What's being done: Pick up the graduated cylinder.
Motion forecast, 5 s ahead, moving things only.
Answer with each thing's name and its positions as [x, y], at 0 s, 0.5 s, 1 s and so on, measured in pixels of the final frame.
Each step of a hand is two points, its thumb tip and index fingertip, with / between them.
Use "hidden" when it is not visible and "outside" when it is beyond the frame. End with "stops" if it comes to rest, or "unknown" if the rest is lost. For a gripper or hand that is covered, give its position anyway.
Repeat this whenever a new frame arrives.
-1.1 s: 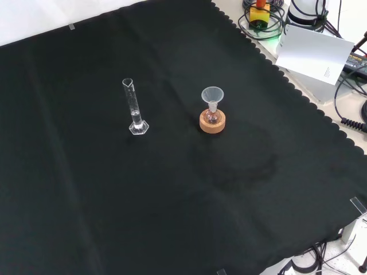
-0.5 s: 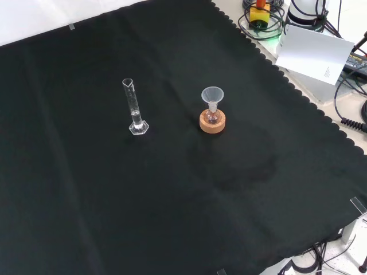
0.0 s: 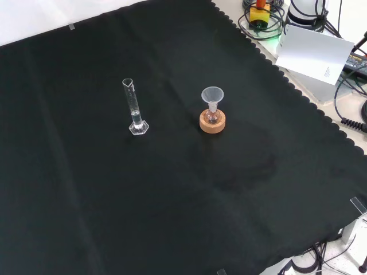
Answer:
five-fingered robot hand: outside outside [159, 30]/[118, 21] [155, 58]/[113, 50] [151, 74]/[109, 67] [148, 80]/[110, 77] [145, 87]/[111, 87] [144, 94]/[112, 96] [148, 99]/[116, 103] [149, 102]/[117, 106] [149, 104]/[119, 110]

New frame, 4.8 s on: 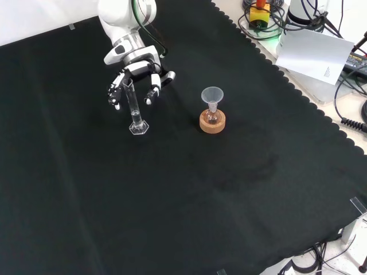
glass graduated cylinder: [134, 108] [134, 108] [134, 108] [134, 108] [134, 108] [134, 108] [134, 108] [133, 104] [133, 98] [138, 89] [148, 81]
five-fingered robot hand: [149, 103]/[118, 108] [149, 105]/[122, 112] [147, 107]/[123, 113] [147, 107]/[123, 114] [145, 108]/[123, 115] [146, 110]/[124, 117] [142, 109]/[126, 117] [140, 108]/[126, 114] [140, 104]/[127, 109] [145, 96]/[132, 100] [156, 88]/[142, 92]

